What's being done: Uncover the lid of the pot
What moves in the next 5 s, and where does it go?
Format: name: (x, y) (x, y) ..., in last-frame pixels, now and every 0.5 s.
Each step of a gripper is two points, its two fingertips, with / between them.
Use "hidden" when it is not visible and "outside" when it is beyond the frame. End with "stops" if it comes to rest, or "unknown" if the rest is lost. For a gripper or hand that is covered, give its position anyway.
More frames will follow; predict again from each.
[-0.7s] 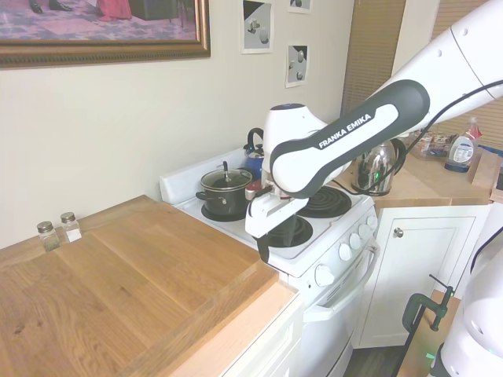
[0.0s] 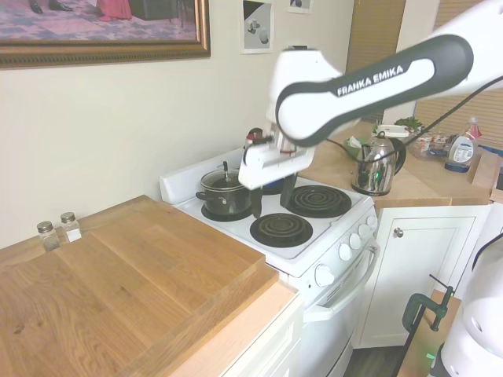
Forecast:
glass pot lid: (226, 177) (226, 177) (226, 177) (226, 177) (226, 177) (226, 177) (227, 177) (227, 167) (221, 154) (174, 170) (143, 234)
robot gripper: (257, 218)/(283, 207) (240, 200)/(267, 193) (223, 182)/(250, 179) (211, 168)/(237, 167) (216, 168)/(237, 168) (222, 170)/(233, 169) (225, 170)/(230, 170) (225, 159)/(230, 158) (219, 144)/(224, 144) (170, 158)/(176, 157) (137, 223)/(144, 222)

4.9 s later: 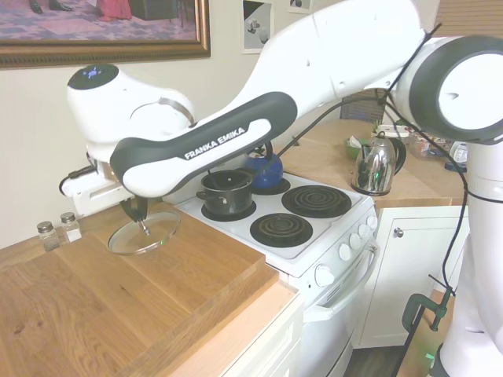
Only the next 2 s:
glass pot lid: (144, 232) (140, 250) (136, 267) (133, 268) (133, 269)
robot gripper: (138, 221)/(144, 219) (136, 241)/(142, 239) (134, 259)/(140, 257) (132, 261)/(138, 259) (128, 262)/(141, 255)

